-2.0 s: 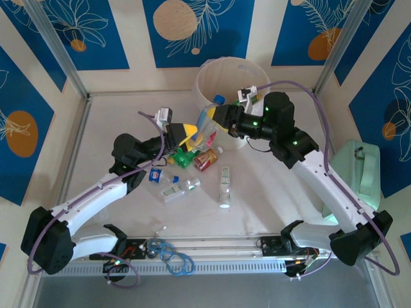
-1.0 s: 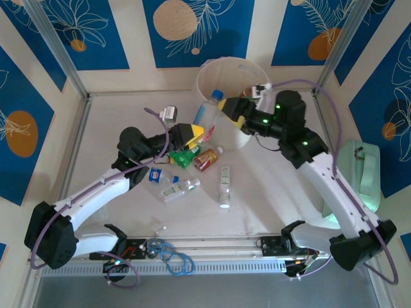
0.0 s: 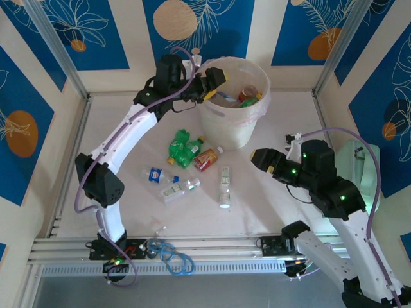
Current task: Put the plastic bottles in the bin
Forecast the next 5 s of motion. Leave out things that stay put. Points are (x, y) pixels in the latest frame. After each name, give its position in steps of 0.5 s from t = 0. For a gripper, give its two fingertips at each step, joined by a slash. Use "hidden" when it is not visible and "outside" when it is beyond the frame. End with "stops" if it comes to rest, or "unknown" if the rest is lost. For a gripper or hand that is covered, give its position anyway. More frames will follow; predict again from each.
clear bottle with white cap: (225, 187) (225, 187) (225, 187) (225, 187) (225, 187) (225, 187) (224, 185) (222, 180) (221, 175) (207, 164) (190, 153)
robot's left gripper: (216, 90)/(227, 79) (186, 101)/(203, 95) (143, 159)/(165, 155) (128, 170)/(152, 166) (141, 173)/(162, 169) (148, 172)/(167, 167) (146, 174)/(165, 169) (146, 176)/(165, 170) (146, 177)/(166, 170) (171, 155)/(183, 149) (187, 137)/(189, 135)
robot's right gripper: (252, 155)/(265, 162) (237, 162)/(252, 166) (210, 161)/(228, 163) (197, 167)/(216, 166) (224, 174)/(243, 176) (223, 185)/(241, 187) (221, 198)/(237, 198) (223, 201)/(232, 201) (221, 199)/(229, 198) (204, 176)/(211, 175) (188, 176)/(192, 175)

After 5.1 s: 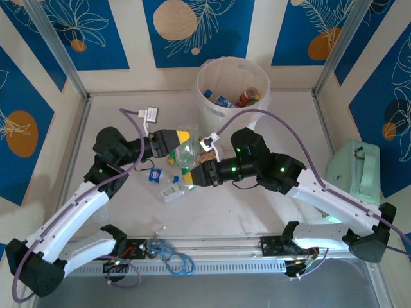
clear bottle with white cap: (187, 151) (184, 155) (173, 155) (168, 155) (169, 153) (176, 142) (202, 109) (230, 77) (238, 89) (245, 99) (246, 99)
robot's left gripper: (188, 134)/(188, 134) (191, 130)/(189, 129) (169, 131)/(173, 124) (162, 144)/(166, 134) (163, 144)/(167, 133) (162, 149)/(169, 131) (135, 154)/(152, 141) (125, 172)/(145, 159) (125, 176)/(146, 163) (131, 176)/(150, 162) (136, 183)/(151, 167)
robot's right gripper: (186, 177)/(191, 176) (183, 178)/(187, 176) (183, 176)/(199, 170) (172, 174)/(192, 167) (173, 175)/(184, 171) (177, 171)/(185, 168) (210, 125)/(219, 126) (228, 96)/(237, 99) (216, 89)/(231, 95) (199, 110)/(218, 111) (202, 154)/(220, 152)

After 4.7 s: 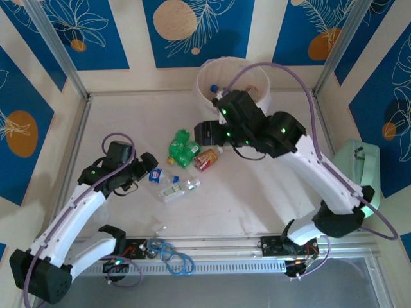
Pepsi bottle with blue label: (159, 176) (159, 176) (159, 176) (159, 176) (159, 176) (160, 168) (163, 156) (167, 150) (171, 144) (173, 138) (175, 132)
robot's left gripper: (135, 178)/(152, 163) (138, 182)/(152, 167) (140, 182)/(153, 166) (141, 181)/(154, 167) (143, 180)/(153, 169) (142, 171)/(151, 160) (150, 157)/(156, 145) (157, 149)/(161, 138) (162, 147)/(165, 136) stops
robot's right gripper: (199, 132)/(218, 130) (199, 160)/(216, 158) (196, 165)/(213, 162) (196, 165)/(213, 163) (199, 166)/(216, 164) (205, 164)/(222, 163) (195, 161)/(209, 162) (185, 159)/(196, 160) (184, 156)/(192, 156) (184, 152)/(192, 152) (186, 153)/(189, 153)

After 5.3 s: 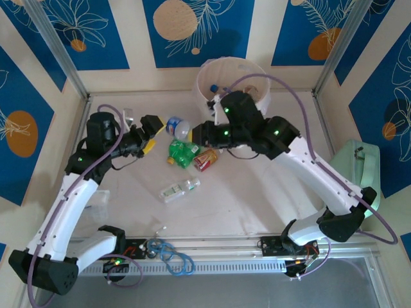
clear bottle with blue cap and red marking: (226, 98) hidden (225, 99) (216, 106) (210, 111) stops
clear bottle with white cap: (246, 99) hidden hidden hidden hidden (233, 110) stops
Pepsi bottle with blue label: (177, 128) (210, 86) (215, 93) (208, 104) (211, 111) (216, 112) (212, 112) stops
crumpled green bottle with yellow cap: (178, 146) (178, 146) (178, 145) (177, 145) (177, 144) (177, 144) (177, 144) (175, 144) (172, 144) (169, 144) (160, 146)
white bin with liner: (232, 103) (232, 103) (230, 104) (223, 109) (218, 112) stops
green bottle with barcode label: (189, 153) (189, 153) (189, 153) (184, 158) (179, 163) stops
robot's left gripper: (155, 141)/(165, 125) (139, 153)/(159, 145) (141, 166)/(161, 161) (142, 166)/(161, 161) (149, 174)/(168, 171) (156, 158)/(175, 155) (163, 146)/(181, 144) (162, 147)/(179, 145) (162, 146)/(178, 142) (163, 143)/(176, 140) (155, 145)/(166, 141)
robot's right gripper: (193, 137)/(197, 137) (224, 91)/(229, 93) (222, 101)/(227, 102) (218, 112)/(222, 113) (214, 114)/(225, 115) (207, 111)/(225, 109) (204, 147)/(222, 143) (206, 146)/(223, 142) (205, 148)/(222, 144) (199, 151)/(213, 148) (195, 153)/(209, 149)

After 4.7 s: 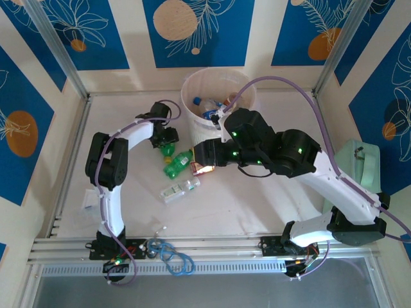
crumpled green bottle with yellow cap: (167, 144) (156, 147) (152, 148) (155, 151) (155, 150) (158, 149) (161, 148) (205, 103) (235, 87) (230, 91) (225, 94)
robot's left gripper: (162, 144)/(174, 140) (151, 145)/(162, 139) (149, 146)/(154, 135) (156, 152)/(158, 140) (156, 150)/(158, 138) (156, 150)/(158, 138) (150, 151)/(156, 132) (141, 157)/(154, 143) (142, 174)/(155, 161) (140, 177)/(153, 165) (141, 186)/(154, 174)
robot's right gripper: (196, 152)/(210, 148) (193, 156)/(207, 152) (165, 167)/(180, 163) (160, 170)/(175, 167) (161, 172)/(172, 169) (162, 171)/(169, 170) (169, 170)/(174, 169) (208, 132)/(214, 132) (235, 113)/(241, 113) (220, 101)/(234, 101) (205, 117)/(220, 115)

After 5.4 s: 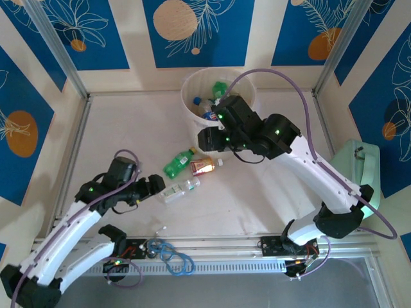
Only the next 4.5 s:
clear bottle with white cap and pale label: (179, 190) (179, 190) (179, 190) (179, 189) (177, 186) (176, 175) (177, 167) (179, 166) (180, 166) (182, 164)
robot's left gripper: (146, 195)/(163, 186) (157, 186)/(180, 189) (160, 189)/(182, 196) (170, 193)/(188, 200) (169, 196)/(182, 201) (168, 188)/(180, 193) (171, 168)/(182, 176) (174, 167)/(184, 176) (174, 167)/(183, 175) (169, 160)/(187, 175)
robot's right gripper: (203, 140)/(219, 137) (219, 145)/(236, 146) (226, 148)/(242, 150) (228, 148)/(244, 151) (229, 148)/(244, 150) (232, 147)/(247, 150) (207, 146)/(220, 149) (191, 140)/(204, 143) (188, 144)/(198, 146) (194, 141)/(201, 142)

